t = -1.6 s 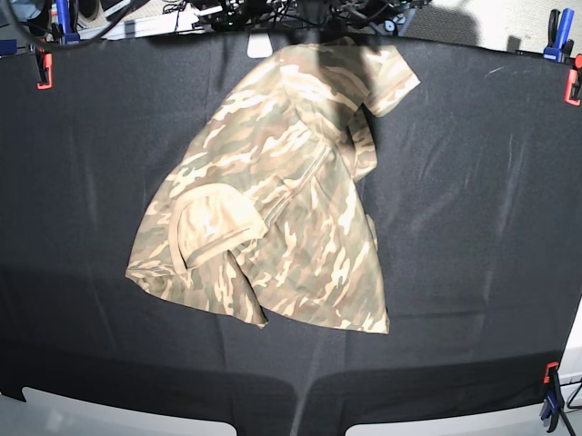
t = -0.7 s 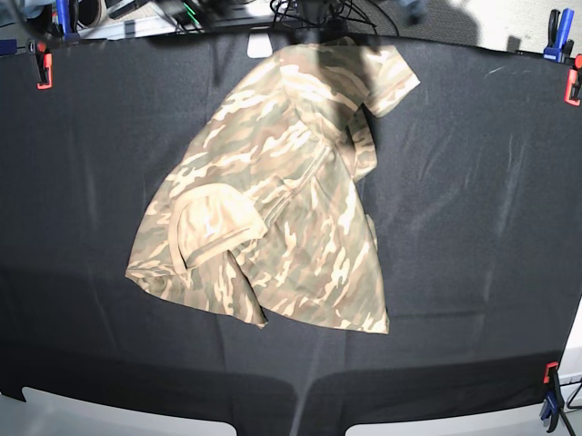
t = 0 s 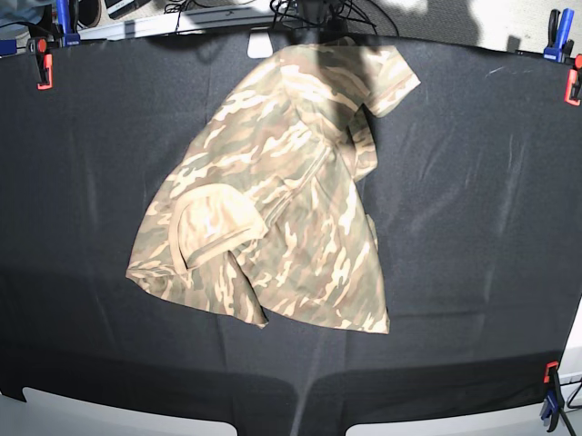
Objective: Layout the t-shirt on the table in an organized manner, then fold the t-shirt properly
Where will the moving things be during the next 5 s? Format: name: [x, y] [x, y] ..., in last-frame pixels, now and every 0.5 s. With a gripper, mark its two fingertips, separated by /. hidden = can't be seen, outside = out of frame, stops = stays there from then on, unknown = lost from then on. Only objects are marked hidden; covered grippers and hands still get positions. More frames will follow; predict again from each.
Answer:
robot's left gripper: outside outside outside outside outside outside [410, 10]/[396, 4] [422, 105]/[406, 98] [434, 249]/[416, 243] [431, 316]/[416, 317] [348, 281]/[336, 282]
robot's right gripper: outside outside outside outside outside [176, 46]/[157, 63] [175, 62]/[156, 79] [181, 118]/[160, 133] [212, 181]/[191, 188] [221, 188]/[201, 193] [221, 188]/[201, 193]

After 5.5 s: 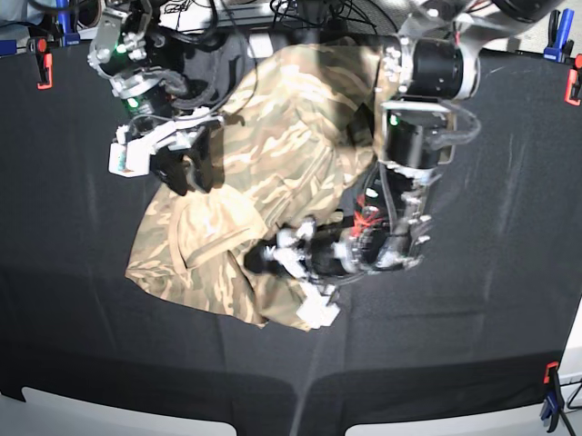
camouflage t-shirt: [267, 191] [266, 191] [266, 191] [266, 191] [266, 191] [266, 191] [267, 191] [268, 191] [281, 194] [287, 193] [290, 191]
robot's left gripper: [262, 259]/[249, 256] [257, 288]/[244, 282] [361, 254]/[349, 252] [345, 217]/[335, 218] [341, 232]/[332, 233] [340, 227]/[333, 228] [335, 234]/[330, 234] [344, 231]/[344, 231] [462, 289]/[462, 289] [483, 283]/[483, 283] [445, 255]/[445, 255]
robot's right gripper: [220, 187]/[200, 192] [222, 188]/[202, 193] [222, 187]/[202, 192] [222, 188]/[202, 193] [222, 188]/[202, 193] [222, 188]/[202, 193] [222, 188]/[202, 193] [222, 188]/[202, 193] [222, 188]/[202, 193] [218, 210]/[198, 216] [179, 284]/[160, 286]

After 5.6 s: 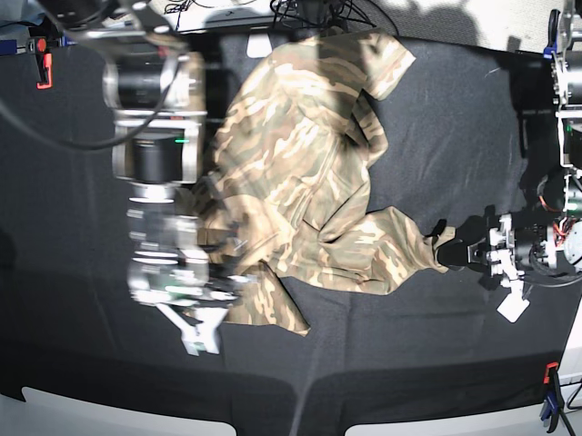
camouflage t-shirt: [295, 189] [295, 189] [295, 189] [295, 189] [295, 189] [295, 187] [295, 178] [288, 162] [274, 142] stops
robot's right gripper: [219, 294]/[200, 296] [223, 297]/[203, 299] [203, 291]/[190, 290] [204, 278]/[204, 278] [244, 267]/[227, 280] [239, 250]/[220, 260] [241, 201]/[223, 210] [221, 150]/[203, 162] [180, 187]/[160, 196] [200, 252]/[181, 261] [190, 276]/[176, 287]

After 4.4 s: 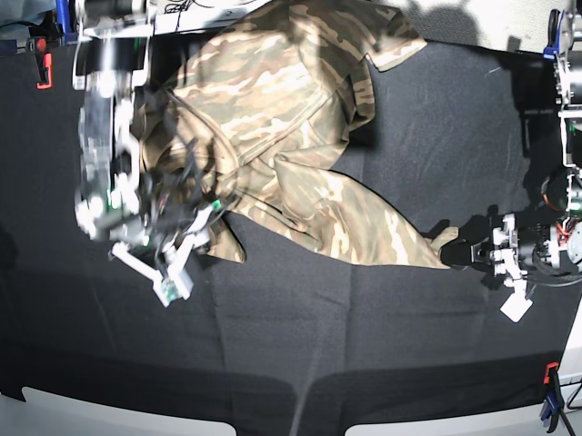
camouflage t-shirt: [271, 142] [271, 142] [271, 142] [271, 142] [271, 142] [271, 142] [271, 142] [271, 142] [279, 151] [284, 156] [284, 156]
robot's left gripper: [445, 256]/[445, 256] [445, 256]/[445, 256] [445, 256]/[445, 256] [445, 256]/[445, 256] [445, 256]/[445, 256] [445, 256]/[445, 256] [445, 256]/[445, 256] [445, 256]/[445, 256] [447, 268]/[446, 268] [503, 284]/[503, 284] [475, 244]/[475, 244]
robot's right gripper: [201, 243]/[181, 253] [197, 286]/[181, 296] [197, 253]/[184, 266] [193, 238]/[184, 248] [219, 220]/[208, 231] [228, 227]/[216, 240] [238, 226]/[227, 241] [215, 237]/[211, 241] [221, 291]/[221, 292] [179, 349]/[179, 349] [170, 283]/[169, 283]

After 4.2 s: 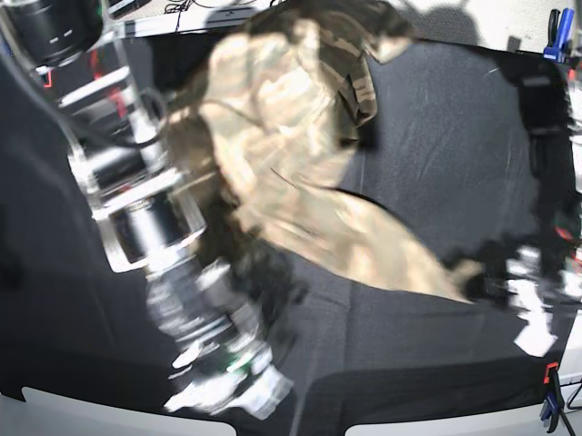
camouflage t-shirt: [284, 156] [284, 156] [284, 156] [284, 156] [273, 160] [260, 167] [280, 202] [293, 207] [331, 191] [311, 200] [300, 200]
robot's left gripper: [466, 290]/[466, 290] [492, 253]/[492, 253] [463, 258]/[463, 258] [447, 206]/[447, 206] [476, 241]/[475, 241] [549, 260]/[549, 260] outside outside outside outside outside
robot's right gripper: [204, 346]/[204, 347] [176, 328]/[175, 328] [151, 253]/[150, 254] [108, 185]/[107, 185] [18, 192]/[17, 192] [3, 207]/[2, 208] [6, 243]/[5, 244] [54, 302]/[53, 302] [88, 311]/[87, 312] [54, 324]/[53, 324] [55, 315]/[54, 316]

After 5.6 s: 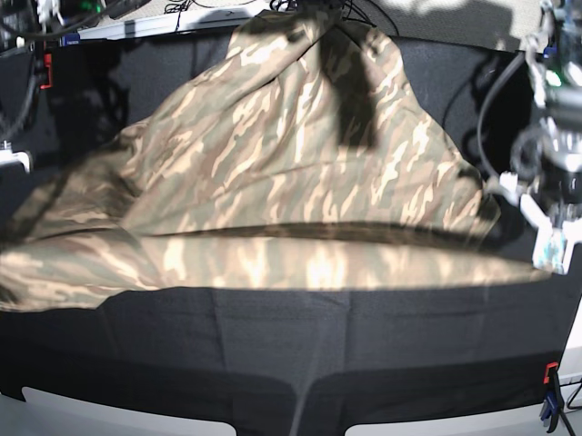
camouflage t-shirt: [269, 185] [278, 176] [287, 167] [294, 168] [298, 176] [302, 184] [302, 198] [302, 211] [301, 231] [301, 231] [306, 220]
robot's left gripper: [556, 265]/[556, 265] [553, 240]/[552, 240] [503, 250]/[503, 250] [498, 325]/[497, 325] [462, 322]/[461, 322] [430, 335]/[430, 335] [463, 360]/[463, 360] [471, 357]/[471, 357] [473, 375]/[473, 375] stops
robot's right gripper: outside outside [79, 282]/[78, 282] [99, 355]/[98, 356] [106, 364]/[105, 364] [135, 357]/[135, 357] [129, 395]/[128, 395] [124, 389]/[123, 389] [116, 425]/[116, 425] [115, 430]/[114, 430] [126, 431]/[100, 430]

